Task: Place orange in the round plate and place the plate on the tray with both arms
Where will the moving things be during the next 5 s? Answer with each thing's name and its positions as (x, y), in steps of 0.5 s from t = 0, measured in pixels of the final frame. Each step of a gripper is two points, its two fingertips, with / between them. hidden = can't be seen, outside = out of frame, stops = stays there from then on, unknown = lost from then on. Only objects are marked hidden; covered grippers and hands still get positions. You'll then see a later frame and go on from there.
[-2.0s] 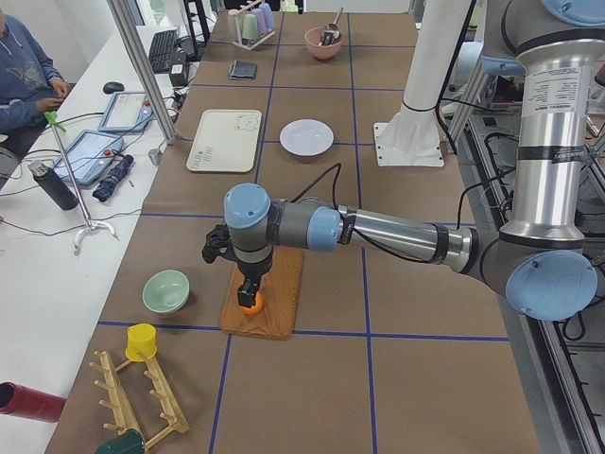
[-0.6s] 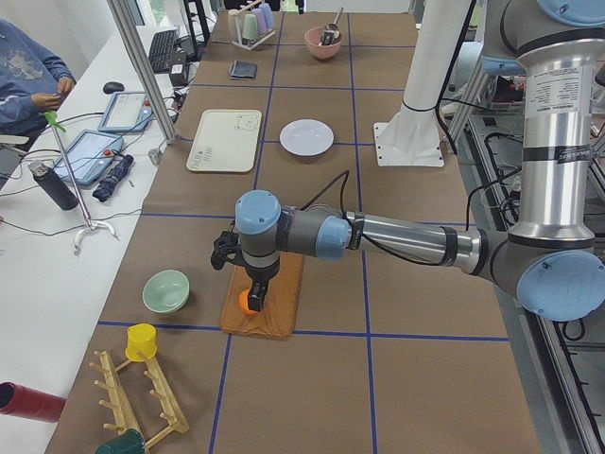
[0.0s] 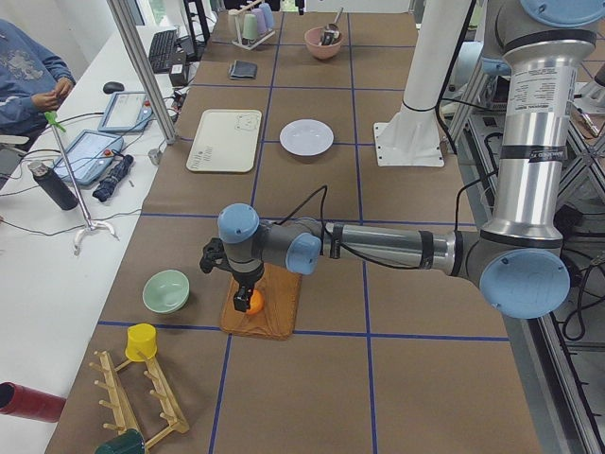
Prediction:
orange: (251, 303) (251, 302) (251, 302) (251, 292) (248, 271) (246, 250) (252, 220) (275, 173) (296, 128) (300, 131) (304, 134)
robot's left gripper: (247, 306)/(259, 277) (247, 306)/(256, 278) (245, 308)/(254, 282) (244, 314)/(253, 288) (245, 316)/(254, 291) (242, 294)/(247, 274) (249, 224)/(249, 206) (275, 162)/(271, 147) (299, 136)/(295, 125) (303, 139)/(299, 128) (307, 142)/(303, 132)

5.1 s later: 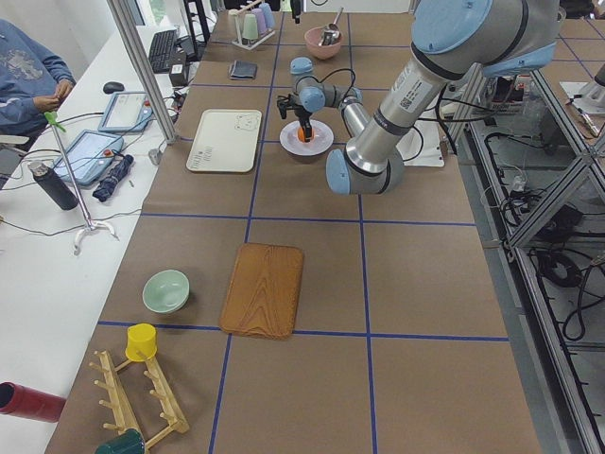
robot's left gripper: (307, 142)/(304, 132) (309, 143)/(306, 132) (309, 144)/(305, 132) (303, 144)/(299, 129) (290, 151)/(287, 133) (277, 155)/(273, 135) (271, 161)/(267, 141) stops
robot's right gripper: (297, 25)/(295, 21) (288, 44)/(286, 39) (290, 68)/(288, 63) (295, 78)/(293, 73) (294, 94)/(293, 91) (294, 106)/(296, 103) (298, 110)/(301, 112) (301, 113)/(304, 117) (305, 118)/(308, 122) (306, 121)/(309, 125) (307, 124)/(309, 127)

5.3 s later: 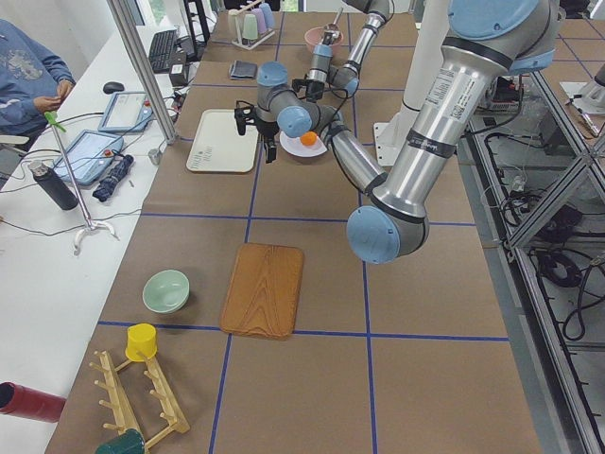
orange: (308, 136) (302, 138) (296, 140) (276, 139) (251, 137) (226, 136) (217, 136) stops
white round plate: (306, 137) (302, 138) (297, 140) (279, 139) (256, 137) (232, 135) stops
robot's left gripper: (268, 163)/(264, 143) (269, 163)/(264, 143) (269, 164)/(264, 144) (268, 164)/(264, 144) (270, 166)/(266, 146) (271, 167)/(267, 147) (271, 166)/(267, 145) (271, 166)/(267, 146) (271, 167)/(267, 147) (268, 175)/(265, 155) (258, 198)/(262, 177)
robot's right gripper: (307, 126)/(309, 128) (307, 126)/(308, 127) (303, 120)/(303, 120) (290, 111)/(291, 112) (265, 117)/(265, 117) (242, 122)/(243, 122) (240, 124)/(241, 124) (240, 121)/(250, 128) (248, 111)/(261, 121) (263, 102)/(273, 109) (256, 78)/(262, 79)

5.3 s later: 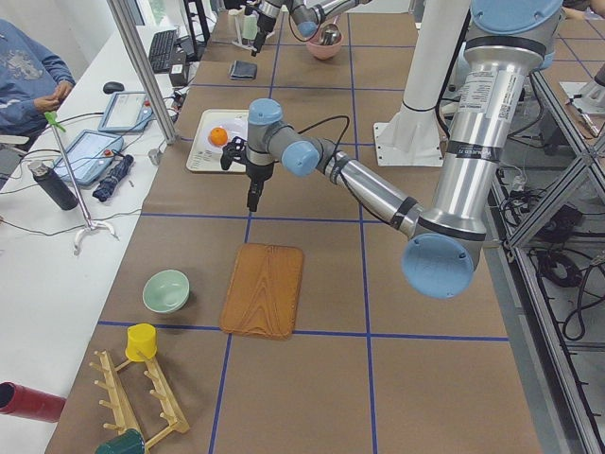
robot's left gripper: (253, 211)/(260, 191) (242, 241)/(255, 219) (252, 270)/(265, 244) (267, 285)/(277, 256) (265, 290)/(275, 261) (260, 290)/(270, 261) (256, 295)/(267, 265) stops
robot's right gripper: (254, 57)/(258, 54) (271, 32)/(268, 24) (282, 19)/(278, 10) (289, 17)/(285, 9) (296, 18)/(290, 10) (294, 14)/(288, 6) (295, 16)/(290, 8) stops

